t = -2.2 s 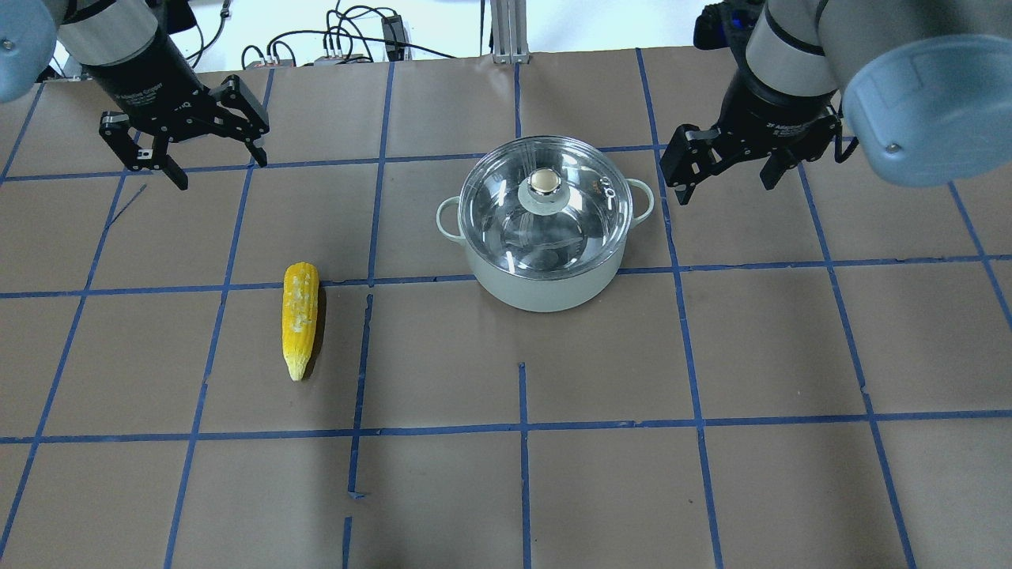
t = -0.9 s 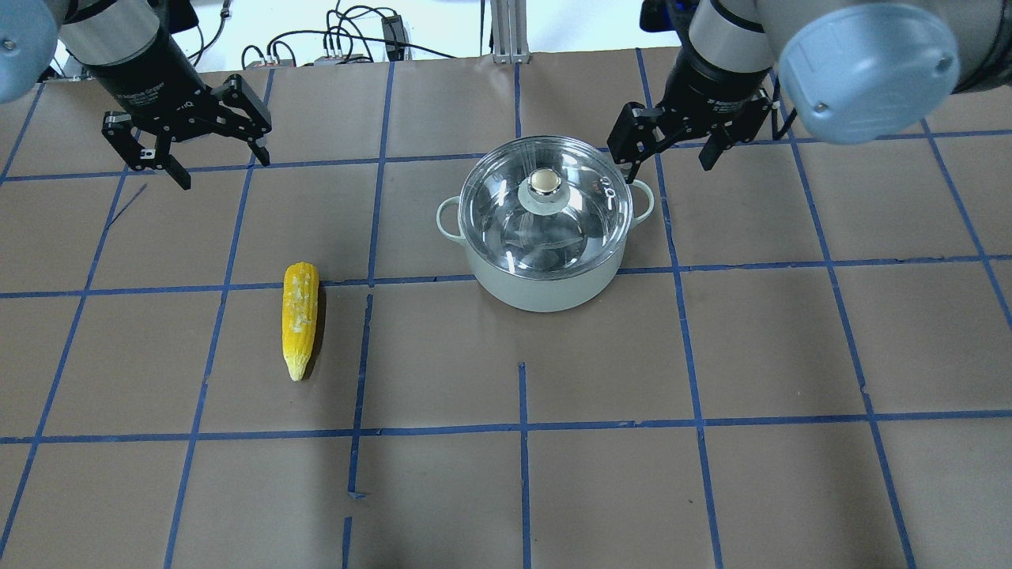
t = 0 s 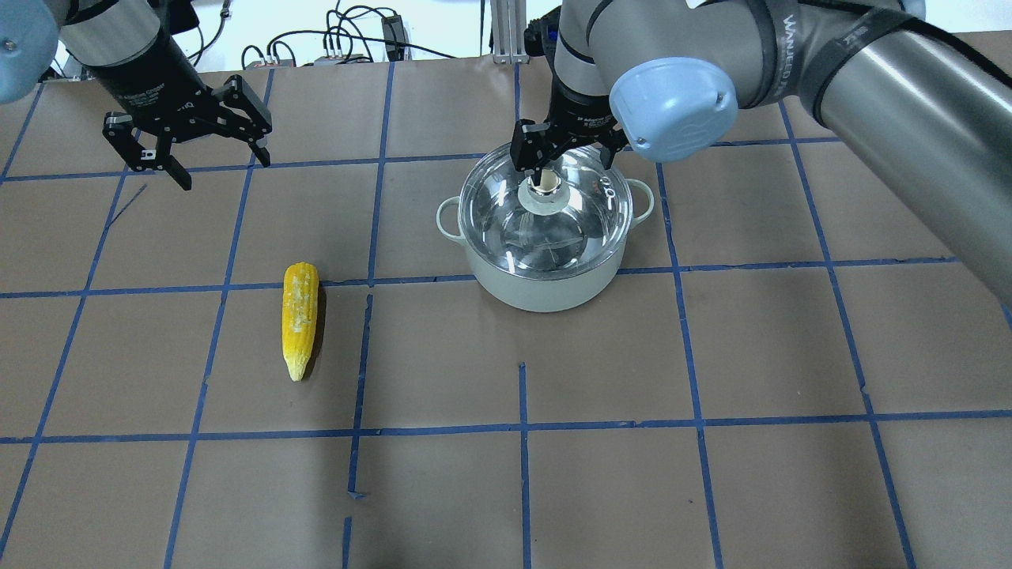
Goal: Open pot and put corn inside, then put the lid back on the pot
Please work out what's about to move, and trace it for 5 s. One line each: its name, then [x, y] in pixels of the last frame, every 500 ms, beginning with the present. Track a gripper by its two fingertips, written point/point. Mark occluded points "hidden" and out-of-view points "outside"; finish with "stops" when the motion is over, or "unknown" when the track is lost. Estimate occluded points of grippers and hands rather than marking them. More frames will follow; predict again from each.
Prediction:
robot's left gripper: [193, 185]/[265, 163] [196, 192]/[267, 172] [230, 234]/[295, 217] [253, 269]/[314, 252] [271, 270]/[327, 254] [275, 265]/[330, 251] [278, 278]/[332, 266] [280, 288]/[334, 277] [281, 294]/[335, 282] stops
robot's right gripper: [539, 180]/[603, 165] [528, 199]/[591, 184] [523, 192]/[585, 178] [524, 192]/[584, 174] [521, 194]/[580, 174] [517, 183]/[580, 177] [508, 191]/[569, 186] [512, 193]/[562, 188] [519, 191]/[557, 186] [523, 192]/[556, 187] [527, 188]/[561, 184]

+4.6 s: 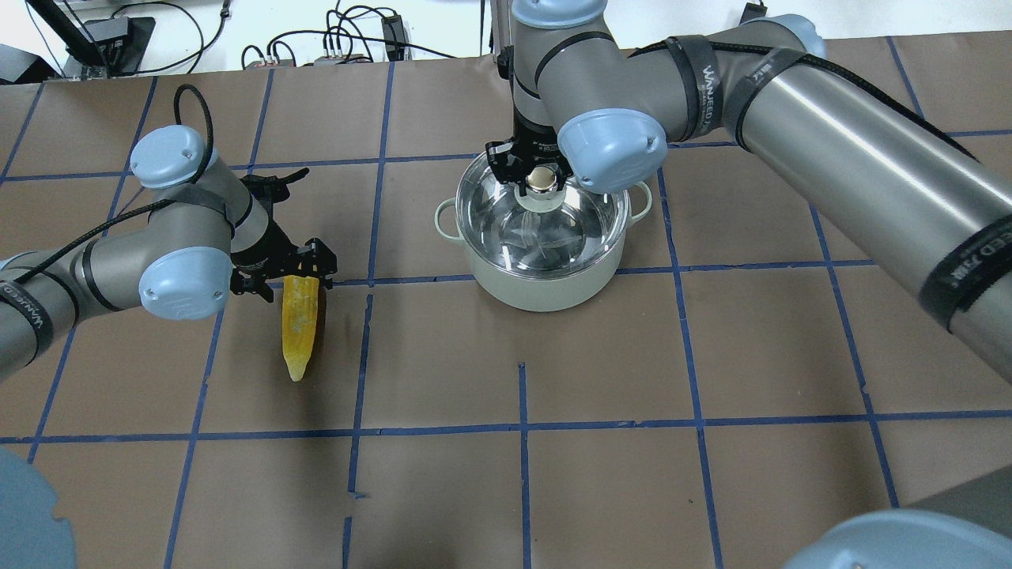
glass pot lid: [542, 207] [545, 204] [550, 198] [594, 189] [639, 180] [675, 185] [694, 188] [697, 188] [692, 181] [687, 175] [679, 170]
yellow corn cob: [299, 319] [299, 319] [303, 319] [309, 283] [314, 245] [401, 207] [474, 191] [513, 190] [517, 202] [522, 214] [527, 224]
robot's left gripper: [274, 297]/[328, 284] [276, 296]/[329, 283] [291, 289]/[328, 280] [298, 267]/[312, 263] [282, 213]/[298, 207] [387, 167]/[403, 157] [454, 159]/[468, 149] [492, 160]/[504, 150] [470, 171]/[515, 136] [376, 141]/[433, 110] [247, 157]/[312, 138]
robot's right gripper: [524, 191]/[557, 187] [527, 186]/[561, 181] [531, 174]/[566, 169] [554, 165]/[591, 159] [617, 155]/[654, 148] [653, 162]/[692, 154] [673, 167]/[712, 158] [675, 163]/[713, 154] [670, 127]/[708, 115] [667, 120]/[704, 108] [661, 159]/[697, 147]

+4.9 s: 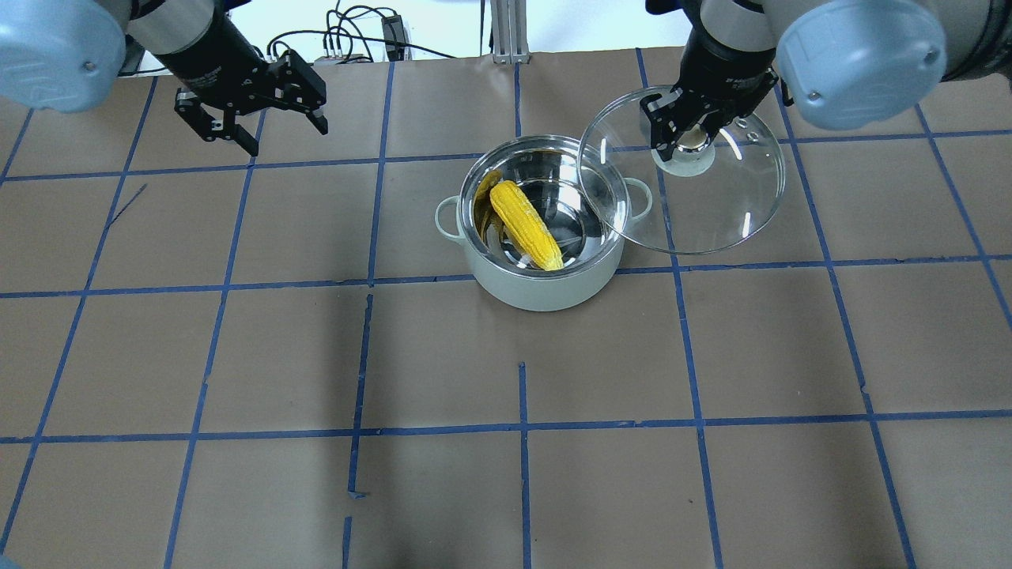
glass pot lid: [683, 169] [660, 175] [638, 182] [596, 190] [570, 199] [557, 206] [548, 210] [544, 208] [542, 205] [542, 201] [542, 196]
robot's left gripper: [260, 152]/[323, 131] [223, 179]/[293, 161] [209, 191]/[282, 171] [198, 187]/[273, 166] [181, 183]/[258, 161] [184, 182]/[261, 161] [188, 177]/[265, 154] [192, 183]/[269, 161] [189, 183]/[267, 161] [190, 186]/[267, 164] [194, 190]/[271, 168]
robot's right gripper: [663, 155]/[699, 143] [644, 166]/[680, 155] [621, 169]/[658, 160] [574, 176]/[610, 168] [550, 184]/[585, 177] [537, 194]/[571, 188] [530, 199]/[564, 193] [527, 198]/[560, 192] [522, 182]/[555, 176] stops

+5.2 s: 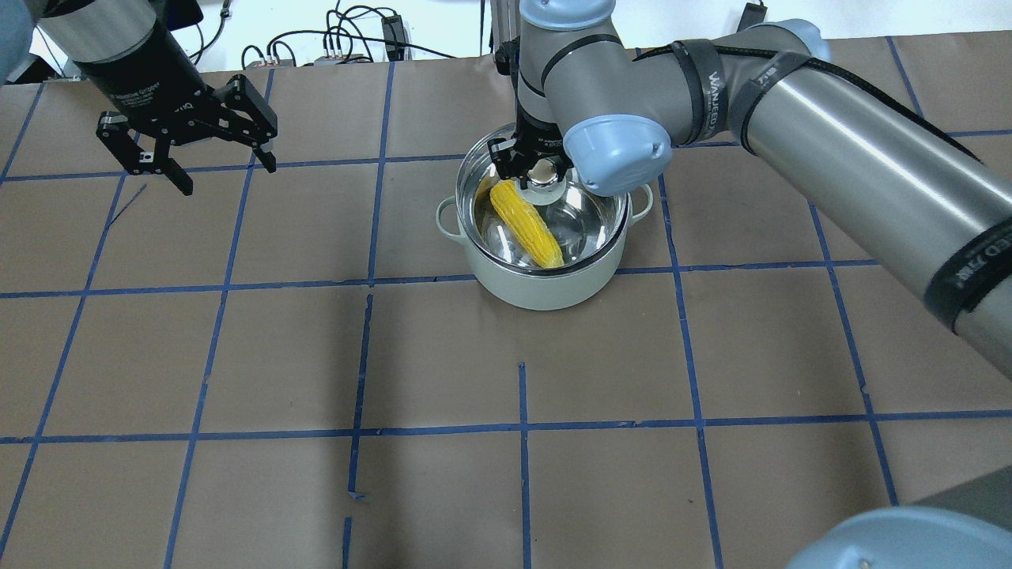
robot's right gripper: [525, 184]/[557, 177] [526, 187]/[559, 181] [527, 190]/[560, 183] [522, 189]/[560, 182] [512, 170]/[562, 163] [538, 143]/[595, 136] [590, 129]/[655, 122] [643, 142]/[714, 136] [694, 163]/[770, 156] [700, 189]/[781, 181] [699, 184]/[780, 176]

